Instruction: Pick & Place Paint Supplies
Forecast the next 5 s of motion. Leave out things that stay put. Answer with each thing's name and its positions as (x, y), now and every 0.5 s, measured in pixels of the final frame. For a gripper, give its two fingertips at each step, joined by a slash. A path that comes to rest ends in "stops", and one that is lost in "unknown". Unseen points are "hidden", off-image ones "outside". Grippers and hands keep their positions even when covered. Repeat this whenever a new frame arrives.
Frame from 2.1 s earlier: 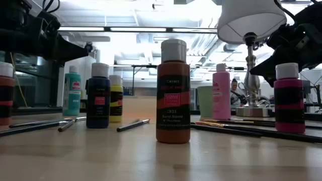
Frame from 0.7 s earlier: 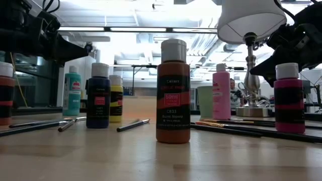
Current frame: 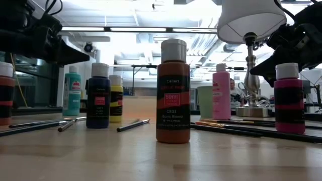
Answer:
dark green paint bottle: hidden hidden hidden hidden hidden hidden hidden (131, 66) (127, 75) (122, 84) hidden
robot's left gripper: (88, 61)/(88, 60) (98, 70)/(96, 68) (113, 76)/(111, 75) (119, 83)/(117, 80) (120, 88)/(119, 86) (120, 87)/(119, 86) (130, 74)/(130, 73) (136, 55)/(139, 55) (122, 70)/(126, 70) (118, 84)/(123, 84) (116, 87)/(120, 87)

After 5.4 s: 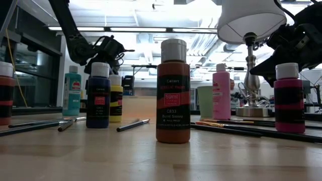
robot's left gripper: (114, 91)/(119, 92) (112, 92)/(119, 93) (113, 89)/(120, 90) (111, 85)/(122, 87) (136, 69)/(145, 72) (159, 67)/(162, 67) (173, 75)/(175, 74) (178, 82)/(181, 82) (177, 83)/(180, 83) (178, 85)/(181, 86) (183, 93)/(187, 93)

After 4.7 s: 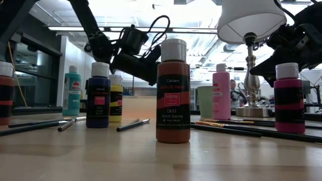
robot's left gripper: (178, 85)/(182, 85) (184, 92)/(188, 93) (184, 93)/(187, 93) (185, 85)/(187, 85) (164, 72)/(167, 73) (127, 80)/(131, 80) (115, 88)/(120, 88) (110, 91)/(114, 91) (109, 92)/(114, 92) (108, 92)/(116, 92) (113, 80)/(120, 81)

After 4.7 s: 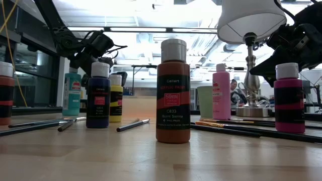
navy blue paint bottle: (99, 96) (99, 96) (99, 96) (99, 96) (99, 96) (99, 96) (99, 96) (100, 83) (102, 68) (104, 53) (112, 68)
robot's left gripper: (109, 90)/(117, 91) (120, 71)/(126, 73) (122, 64)/(119, 65) (112, 60)/(104, 57) (111, 54)/(89, 49) (115, 66)/(91, 61) (114, 73)/(90, 68) (110, 71)/(96, 67) (111, 60)/(100, 55) (107, 38)/(104, 37) (113, 54)/(115, 56)

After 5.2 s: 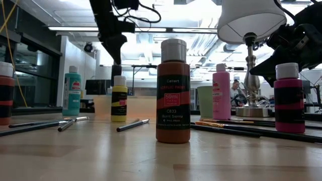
navy blue paint bottle: (116, 76) (121, 87) (111, 98) (108, 100) stops
robot's left gripper: (117, 62)/(118, 63) (121, 74)/(123, 76) (113, 91)/(116, 92) (108, 92)/(111, 93) (102, 91)/(106, 92) (106, 91)/(111, 92) (104, 91)/(109, 92) (103, 92)/(108, 92) (102, 91)/(109, 92) (104, 81)/(112, 83) (111, 62)/(116, 64)

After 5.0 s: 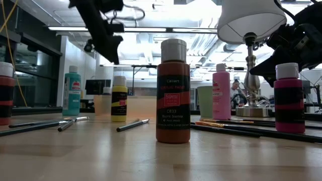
magenta paint bottle: (289, 99) (289, 99) (289, 99) (289, 99) (289, 99) (289, 99) (289, 99) (289, 99) (289, 99) (289, 99) (281, 101)
robot's left gripper: (111, 62)/(116, 64) (107, 47)/(109, 46) (94, 44)/(92, 42) (95, 44)/(92, 41) (94, 42)/(91, 39) (88, 42)/(83, 38) (87, 36)/(83, 32) stops
robot's right gripper: (251, 74)/(251, 74) (251, 74)/(251, 74) outside (293, 53)/(293, 53) (266, 54)/(266, 54) (303, 48)/(303, 48) outside outside outside outside outside

